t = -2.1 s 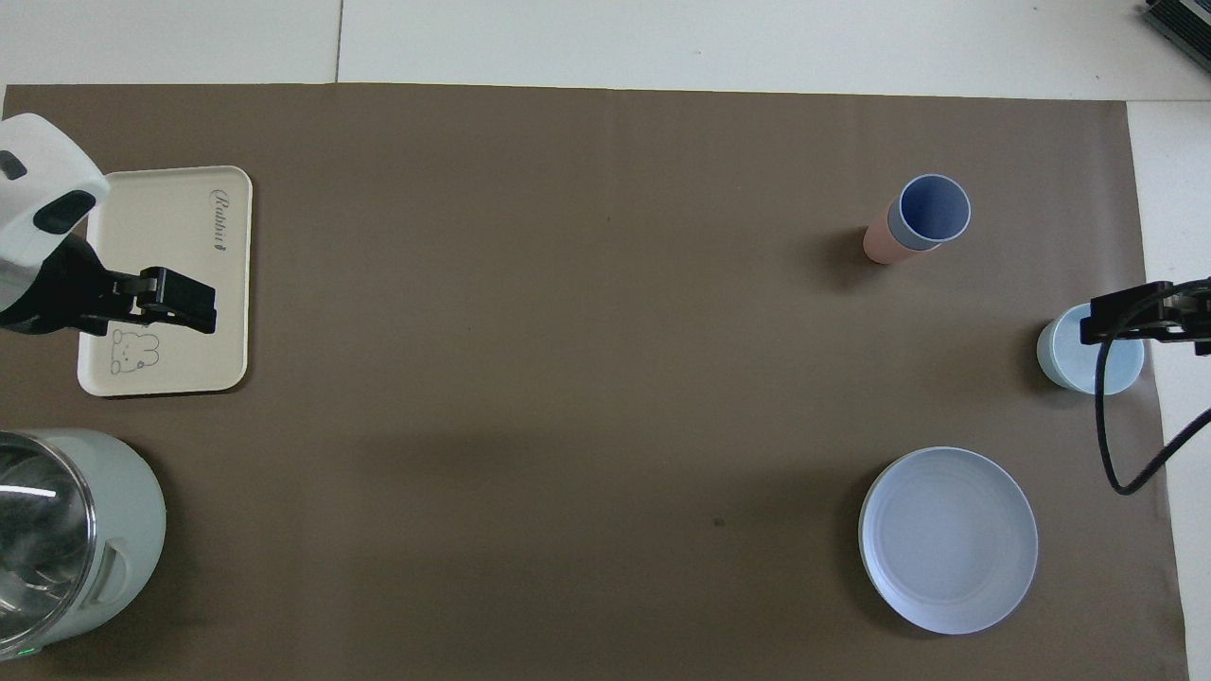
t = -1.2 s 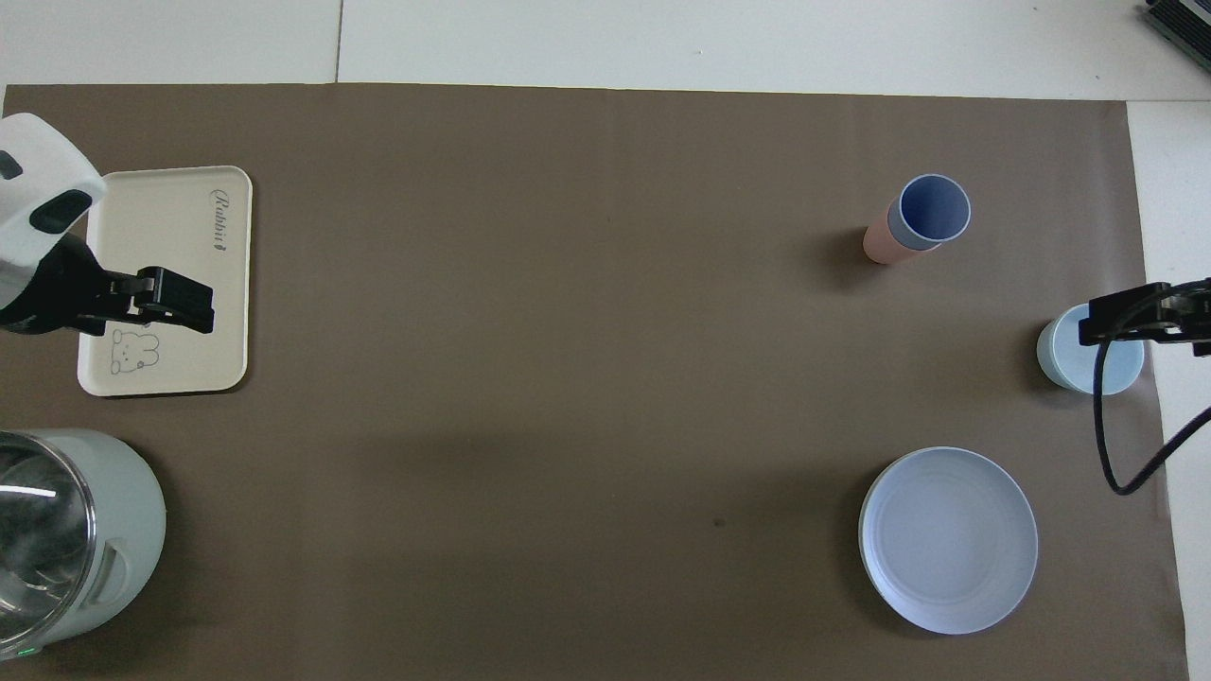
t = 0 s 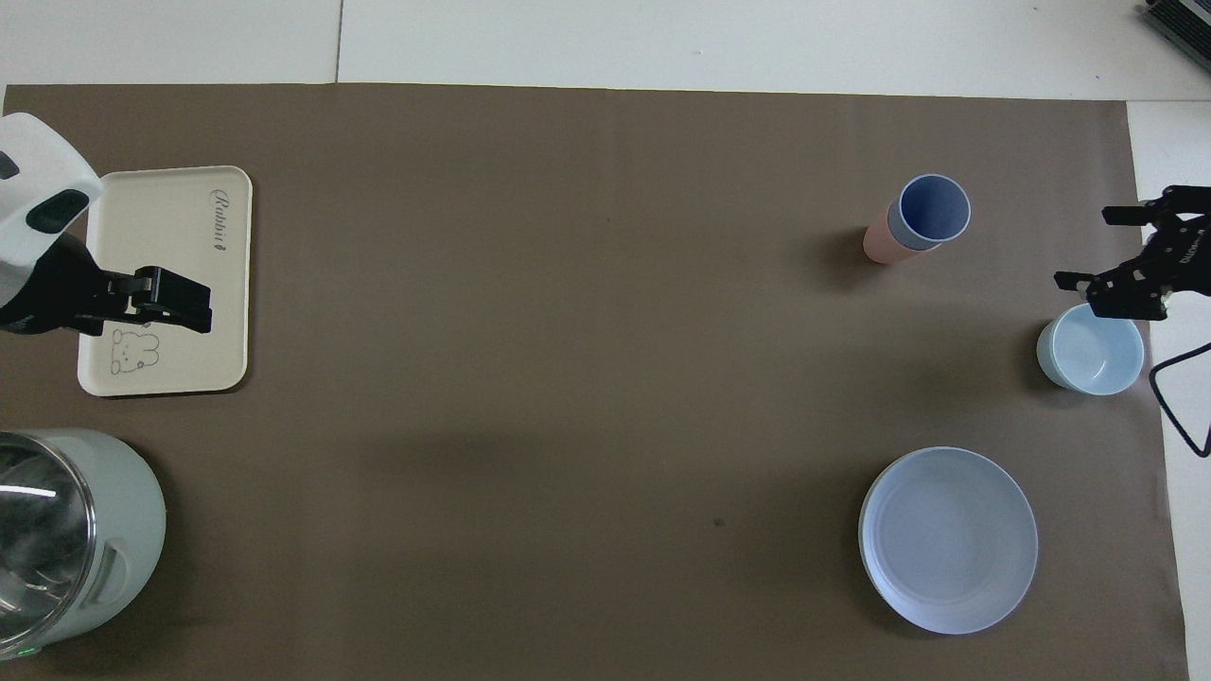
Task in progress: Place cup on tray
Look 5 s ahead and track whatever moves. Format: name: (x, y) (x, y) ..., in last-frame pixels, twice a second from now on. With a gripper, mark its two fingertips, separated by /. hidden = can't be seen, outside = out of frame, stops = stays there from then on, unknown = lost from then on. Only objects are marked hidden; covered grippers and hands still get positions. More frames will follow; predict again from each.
blue cup: (920, 218) (920, 218) (920, 218) (916, 213) (913, 212) (910, 214) (901, 189) (855, 178) (724, 227) (657, 262) (653, 265)
pink cup: (904, 229) (904, 229) (904, 229) (900, 224) (898, 224) (895, 225) (895, 202) (855, 193) (746, 253) (686, 285) (681, 289)
robot's left gripper: (199, 320)/(97, 324) (198, 319)/(96, 324) (198, 319)/(96, 324) (198, 319)/(96, 324) (198, 319)/(96, 324) (201, 320)/(99, 324) (227, 333)/(125, 334) (308, 329)/(218, 332) (460, 249)/(394, 285) (599, 222)/(541, 263) (638, 270)/(600, 291)
robot's right gripper: (1106, 216)/(1060, 276) (990, 223)/(960, 275) (945, 205)/(916, 258) (930, 193)/(898, 244) (911, 195)/(879, 246) (898, 199)/(870, 243) (888, 177)/(857, 224) (853, 174)/(818, 228) (744, 218)/(709, 275) (685, 244)/(653, 306) (682, 245)/(651, 309)

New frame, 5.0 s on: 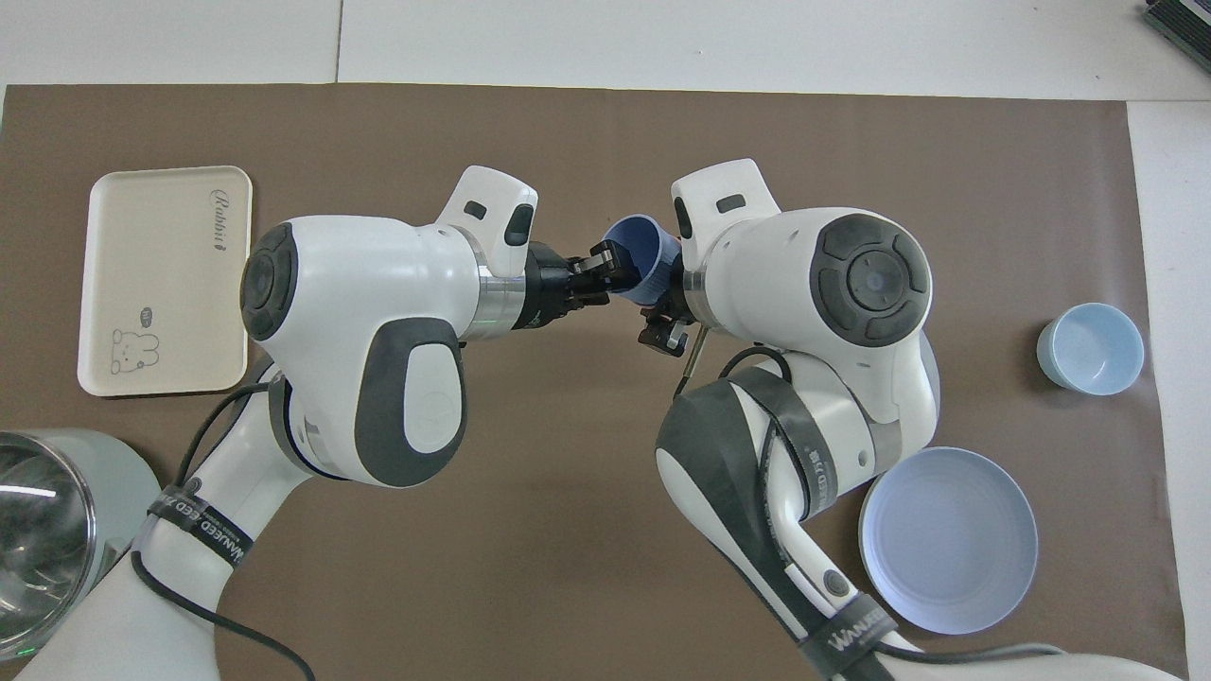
blue cup: (653, 265) (653, 265) (641, 256) (556, 218) (350, 166) (175, 191) (127, 253) (111, 291) stops
pink cup: (681, 289) (681, 289) (680, 288) (698, 264) (783, 192) (915, 160) (949, 191) (936, 216) stops
robot's left gripper: (636, 271)/(602, 290) (617, 270)/(610, 273) (613, 268)/(608, 270) (527, 217)/(521, 220) (305, 161)/(299, 163) (123, 186)/(117, 186) (84, 242)/(78, 241) (69, 285)/(63, 285) (71, 276)/(63, 276) (83, 277)/(31, 273) (99, 285)/(38, 275)
robot's right gripper: (682, 245)/(651, 309) (681, 246)/(650, 310) (681, 245)/(650, 309) (689, 240)/(657, 304) (792, 166)/(748, 224) (929, 129)/(885, 173) (954, 168)/(920, 207) (940, 191)/(908, 231) (949, 186)/(911, 234) (1004, 155)/(959, 210) (1047, 170)/(997, 220)

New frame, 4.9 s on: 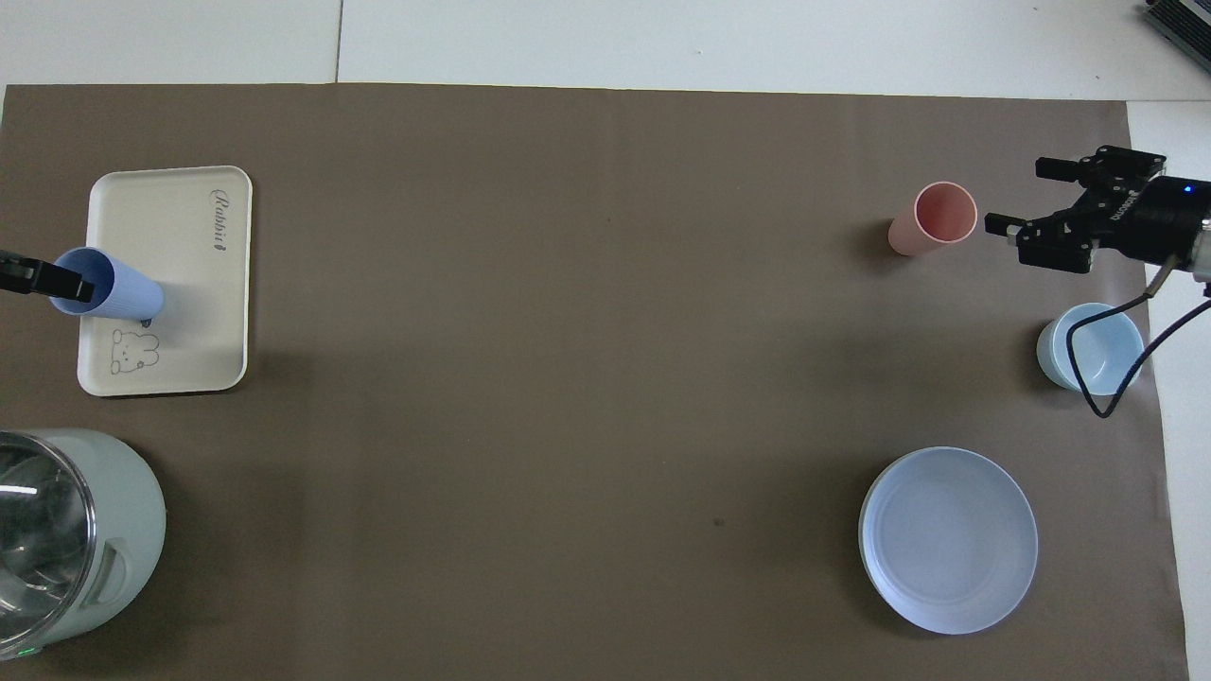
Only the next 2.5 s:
robot's left gripper: (81, 292)/(23, 281) (179, 290)/(110, 277) (161, 305)/(59, 289) (162, 300)/(58, 289) stops
robot's right gripper: (1036, 167)/(987, 219) (1101, 178)/(1031, 221) (1108, 268)/(1013, 277) (1168, 361)/(1059, 363) (1160, 367)/(1054, 368) (1181, 363)/(1071, 366)

